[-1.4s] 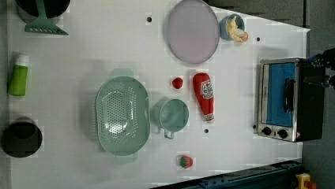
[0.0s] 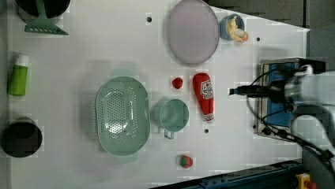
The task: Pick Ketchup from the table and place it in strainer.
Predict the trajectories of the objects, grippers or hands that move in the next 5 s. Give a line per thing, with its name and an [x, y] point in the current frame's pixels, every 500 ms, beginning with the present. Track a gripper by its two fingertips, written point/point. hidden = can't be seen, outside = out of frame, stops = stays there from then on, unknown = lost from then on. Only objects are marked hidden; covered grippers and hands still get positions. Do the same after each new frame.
red ketchup bottle: [204, 96] [204, 96] [205, 95] [213, 94] [221, 93] [231, 91] [227, 92] [183, 106] [144, 112] [131, 113] [121, 113]
black robot gripper: [229, 92]/[250, 92] [212, 96]/[232, 97] [200, 101]/[217, 101] [207, 102]/[221, 102] [214, 102]/[226, 103] [222, 102]/[234, 103] [215, 104]/[229, 106] [171, 117]/[186, 120] [129, 121]/[146, 124] [118, 119]/[135, 122] [131, 107]/[155, 112]

